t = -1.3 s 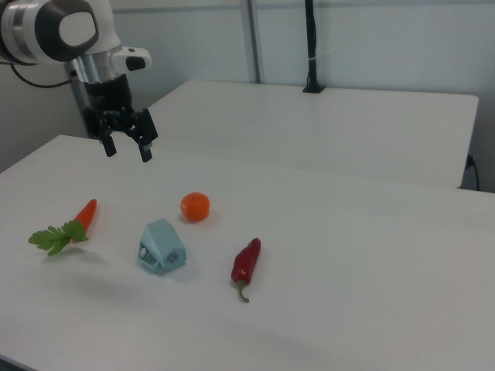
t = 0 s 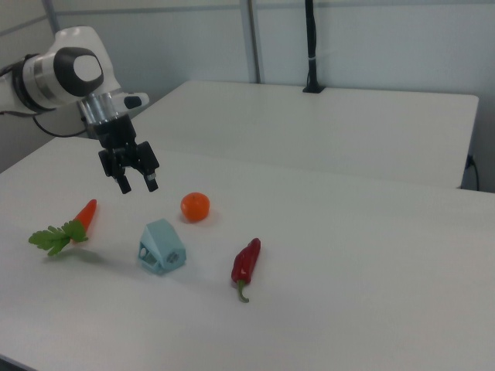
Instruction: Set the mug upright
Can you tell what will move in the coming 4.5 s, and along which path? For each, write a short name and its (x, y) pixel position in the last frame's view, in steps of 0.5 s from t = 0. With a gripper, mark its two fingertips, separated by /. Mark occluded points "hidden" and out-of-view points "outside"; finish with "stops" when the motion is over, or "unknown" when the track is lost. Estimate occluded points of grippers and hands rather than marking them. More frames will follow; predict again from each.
light blue mug: (162, 247) (162, 247) (161, 247) (158, 249) (155, 251) (151, 241) (146, 222) (147, 226) (148, 230) (148, 232)
black robot gripper: (126, 192)/(153, 190) (140, 210)/(160, 207) (151, 226)/(166, 222) (154, 231)/(165, 228) (156, 235)/(163, 233) (156, 228)/(161, 228) (153, 212)/(161, 210) (152, 213)/(167, 210) (150, 215)/(173, 210) (149, 216)/(176, 210)

